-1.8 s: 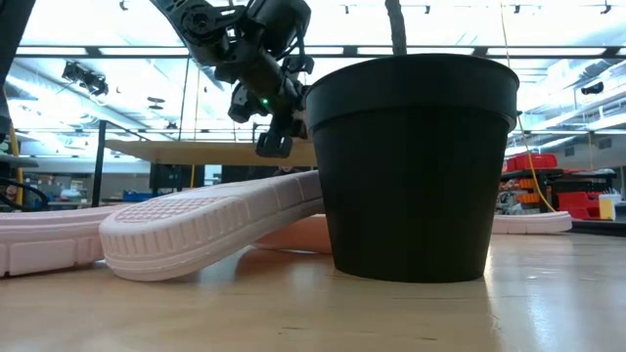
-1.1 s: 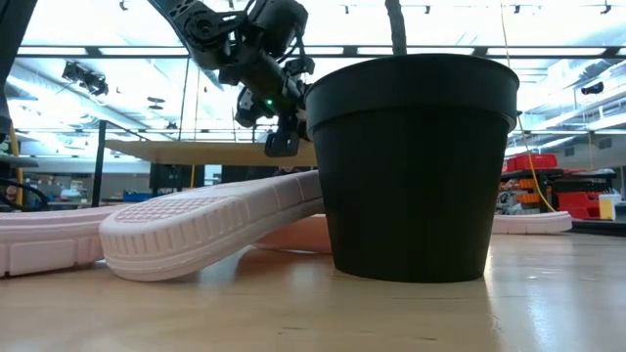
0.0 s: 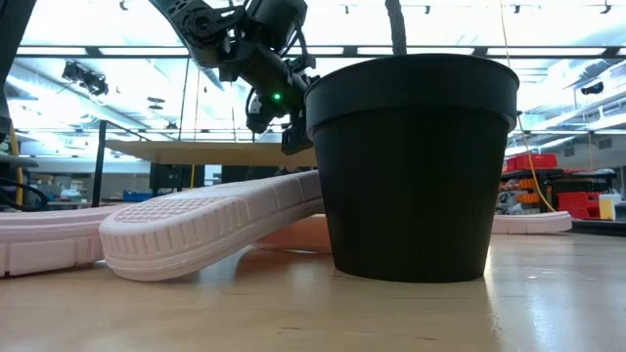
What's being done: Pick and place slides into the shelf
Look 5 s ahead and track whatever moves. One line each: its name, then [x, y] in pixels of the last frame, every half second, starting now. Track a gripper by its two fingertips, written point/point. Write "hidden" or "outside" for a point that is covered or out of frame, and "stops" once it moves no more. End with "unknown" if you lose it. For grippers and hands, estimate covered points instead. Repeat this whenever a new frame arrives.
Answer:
robot's left gripper: [329, 136]/[328, 115] [329, 130]/[327, 112] [331, 121]/[329, 105] [291, 92]/[293, 74] [231, 27]/[238, 7] [213, 8]/outside stops
robot's right gripper: outside outside/[440, 2] outside/[448, 5] [470, 1]/[468, 17] [475, 96]/[482, 105] [494, 150]/[503, 154] [487, 177]/[499, 182] [474, 185]/[492, 190] [479, 190]/[498, 196] [454, 186]/[477, 198] [444, 194]/[467, 209]

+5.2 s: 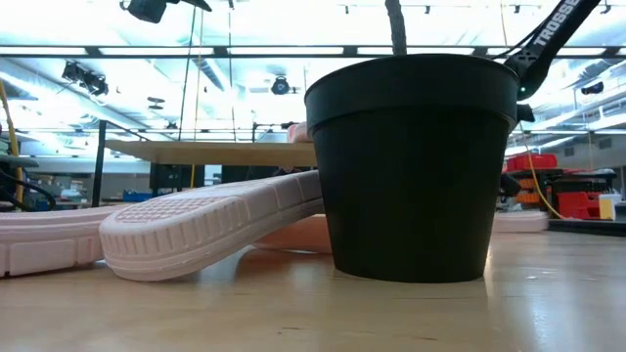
pink slide sandal: [492, 219] hidden hidden hidden [473, 216] hidden hidden hidden [397, 20] [373, 11] [349, 2]
robot's left gripper: [211, 10]/outside [211, 10]/outside [211, 9]/outside [211, 6]/outside [211, 6]/outside [211, 5]/outside [206, 5]/outside [219, 6]/outside outside outside outside
robot's right gripper: [432, 192]/[448, 204] [425, 185]/[425, 185] [446, 185]/[449, 187] [446, 186]/[461, 196] [427, 195]/[443, 207] [422, 164]/[423, 164] [432, 29]/[432, 30] outside outside outside outside

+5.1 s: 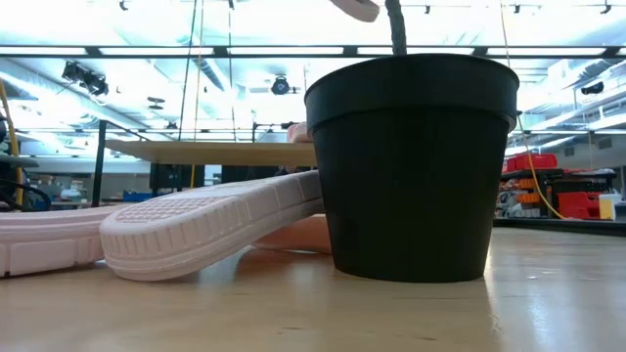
pink slide sandal: [344, 0] [346, 0] [341, 0] [340, 0] [339, 0] [333, 1] [304, 7] [276, 13] [264, 76] [261, 113] [261, 120]
robot's left gripper: outside outside outside outside outside outside outside outside [256, 67]/[256, 63] [251, 106]/[252, 102] [255, 108]/[257, 105]

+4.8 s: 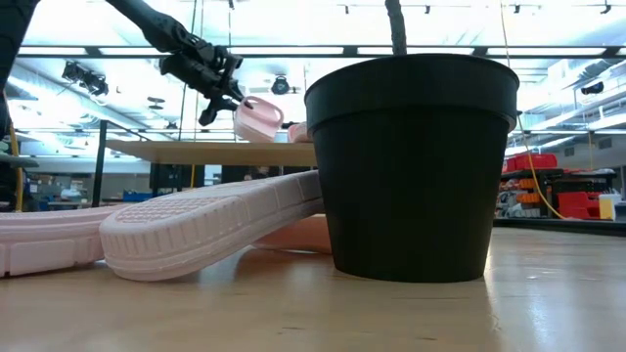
pink slide sandal: [258, 120] [266, 119] [274, 119] [276, 120] [275, 123] [278, 125] [280, 126] [281, 125] [285, 124] [282, 125] [279, 126]
pink slide sandal: [311, 132] [313, 131] [316, 131] [319, 130] [320, 130] [322, 129] [324, 128] hidden hidden hidden hidden
robot's left gripper: [252, 109]/[253, 106] [257, 107]/[259, 104] [262, 107]/[264, 103] [262, 119]/[264, 115] [259, 123]/[261, 120] [264, 139]/[266, 137] [265, 142]/[267, 139] [269, 141]/[274, 136] [269, 144]/[277, 136] stops

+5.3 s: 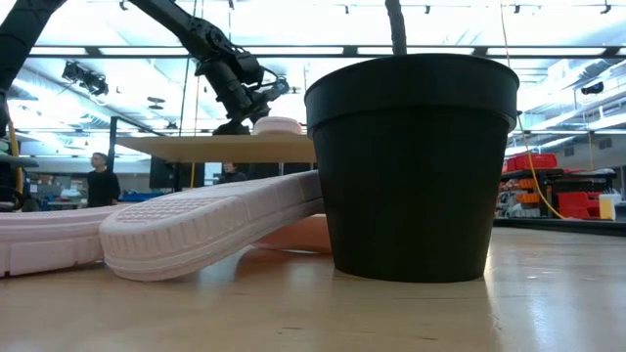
robot's left gripper: [258, 150]/[270, 142] [259, 142]/[269, 136] [232, 114]/[232, 114] [234, 120]/[234, 120] [237, 132]/[237, 132] [250, 131]/[250, 131] [264, 126]/[264, 126] [253, 129]/[253, 129] [253, 131]/[253, 131] [258, 136]/[258, 136] [265, 135]/[265, 135]

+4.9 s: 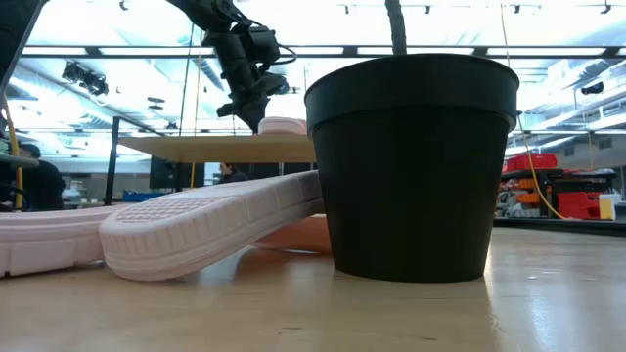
robot's left gripper: [265, 136]/[265, 136] [265, 135]/[265, 135] [266, 135]/[266, 135] [262, 137]/[263, 136] [258, 137]/[262, 135] [253, 108]/[258, 106] [285, 88]/[288, 88] [283, 105]/[283, 107] [290, 116]/[291, 119] [293, 124]/[294, 126] [291, 124]/[292, 125]

